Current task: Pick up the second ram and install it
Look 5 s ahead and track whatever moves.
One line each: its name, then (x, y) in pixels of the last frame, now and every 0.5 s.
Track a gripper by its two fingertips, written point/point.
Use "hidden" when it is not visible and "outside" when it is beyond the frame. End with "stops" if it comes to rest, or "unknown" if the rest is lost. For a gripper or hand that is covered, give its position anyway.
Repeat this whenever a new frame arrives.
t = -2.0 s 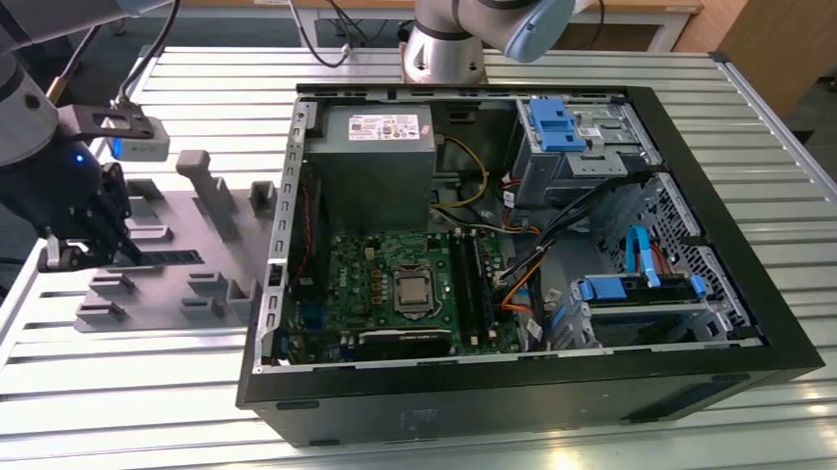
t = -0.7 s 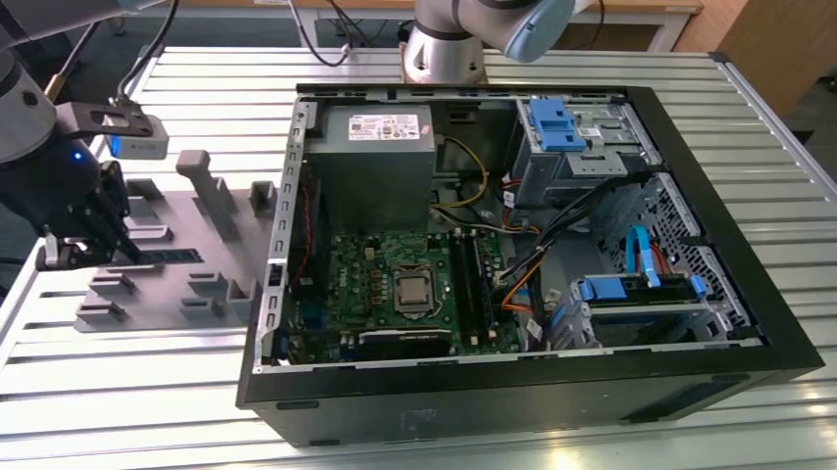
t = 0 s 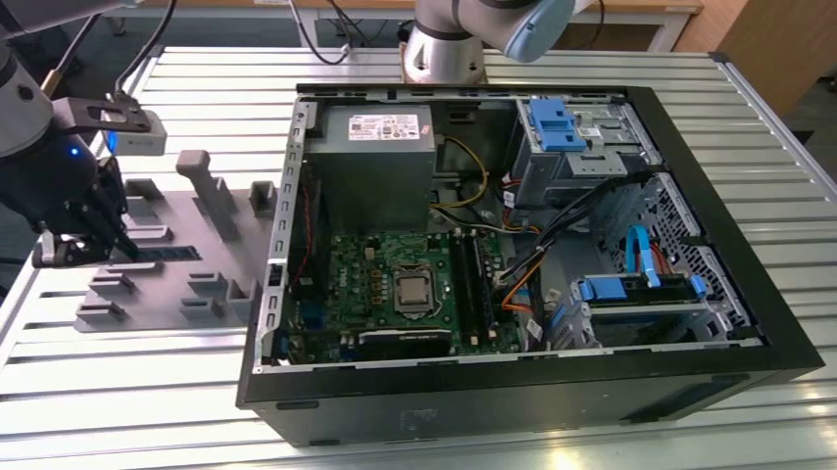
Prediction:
RAM stick: (133, 256) (133, 255) (132, 254) (130, 253) (129, 251) (128, 250) (127, 248) (126, 246) stops
gripper: (132, 259)/(131, 262) (131, 258)/(130, 261) (130, 257)/(129, 261) (129, 256)/(128, 259) (128, 254)/(127, 258) (126, 253)/(125, 256) (125, 251)/(124, 255) (124, 250)/(122, 253) stops

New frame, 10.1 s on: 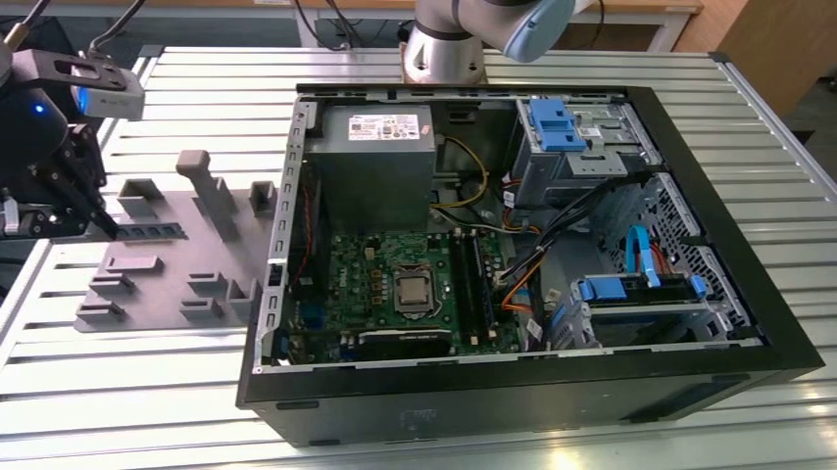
RAM stick: (115, 234) (114, 233) (112, 231) (112, 229) (110, 227) (109, 226) (107, 224) (105, 223) stops
gripper: (112, 238)/(111, 241) (112, 237)/(110, 240) (111, 236)/(109, 239) (109, 234)/(107, 237) (107, 232)/(105, 235) (105, 230)/(104, 233) (104, 228)/(102, 232) (103, 227)/(101, 231) stops

